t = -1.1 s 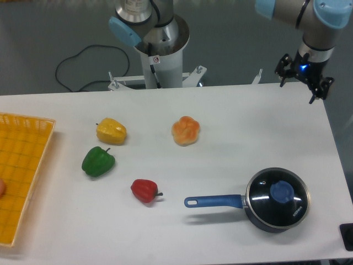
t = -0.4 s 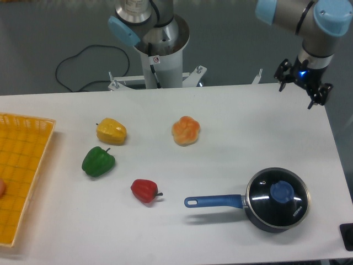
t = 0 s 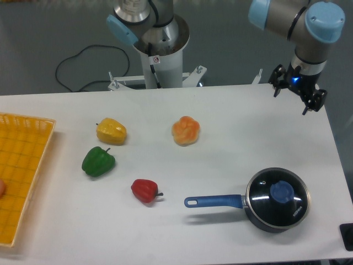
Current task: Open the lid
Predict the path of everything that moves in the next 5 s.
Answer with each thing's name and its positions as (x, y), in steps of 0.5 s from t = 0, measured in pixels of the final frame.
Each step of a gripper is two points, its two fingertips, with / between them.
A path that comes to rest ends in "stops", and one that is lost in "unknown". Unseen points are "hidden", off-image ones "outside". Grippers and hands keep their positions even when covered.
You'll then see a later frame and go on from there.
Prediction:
gripper: (304, 112)/(277, 96) (312, 112)/(281, 101) (314, 115)/(281, 110) (303, 148)/(270, 145) (298, 161)/(266, 161) (298, 169)/(265, 170) (297, 178)/(264, 181) (296, 182)/(263, 186) (299, 186)/(266, 190) (297, 190)/(265, 194) (297, 190)/(265, 194)

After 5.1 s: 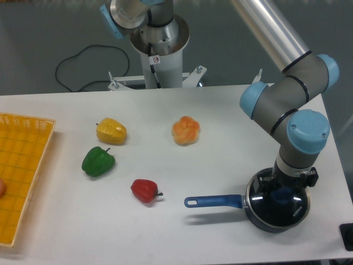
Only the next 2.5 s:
glass lid with blue knob: (278, 198) (276, 198) (276, 197) (275, 191) (272, 179) (270, 169)
gripper: (295, 191)/(265, 194) (291, 192)/(269, 195) (287, 193)/(273, 194) (284, 185)/(270, 186) (281, 172)/(267, 174) (279, 163)/(265, 163)

